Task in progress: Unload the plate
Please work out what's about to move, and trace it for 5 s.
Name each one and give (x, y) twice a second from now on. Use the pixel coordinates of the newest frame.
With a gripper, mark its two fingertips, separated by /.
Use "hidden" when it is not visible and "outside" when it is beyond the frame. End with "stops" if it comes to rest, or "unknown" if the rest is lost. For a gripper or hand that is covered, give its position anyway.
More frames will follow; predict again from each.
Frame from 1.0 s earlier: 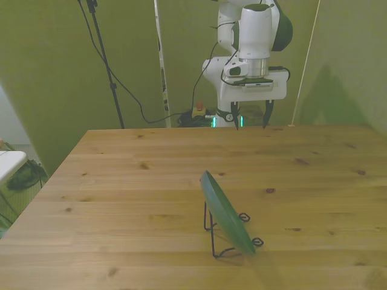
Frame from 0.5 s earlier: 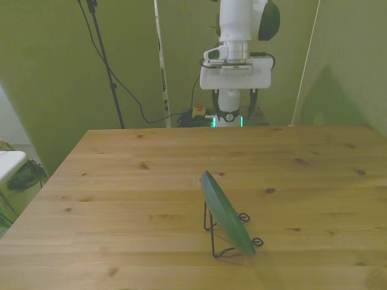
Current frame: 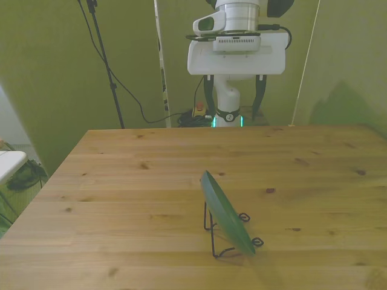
green plate: (228, 213) (228, 213) (228, 213) (228, 213) (228, 213) (229, 214) (229, 214) (233, 219) (293, 192) (386, 179) (364, 153)
black wire plate stand: (227, 231) (227, 231) (227, 231) (227, 231) (228, 231) (228, 231) (228, 231) (237, 234) (242, 233) stops
gripper: (212, 113)/(246, 113) (217, 120)/(252, 125) (203, 138)/(241, 150) (180, 157)/(218, 173) (181, 172)/(218, 187) (187, 178)/(221, 191) (198, 185)/(217, 192) (208, 185)/(210, 185) (251, 157)/(251, 157) (347, 165)/(347, 165) (327, 145)/(327, 145)

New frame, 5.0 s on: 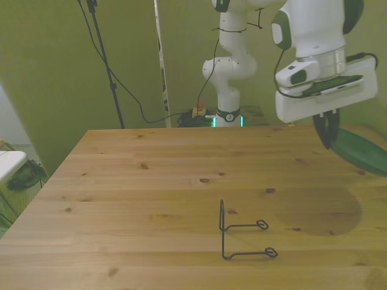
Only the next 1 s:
green plate: (364, 153) (286, 156) (267, 160)
gripper: (327, 145)/(327, 145) (250, 145)/(250, 145) (237, 154)/(237, 154)

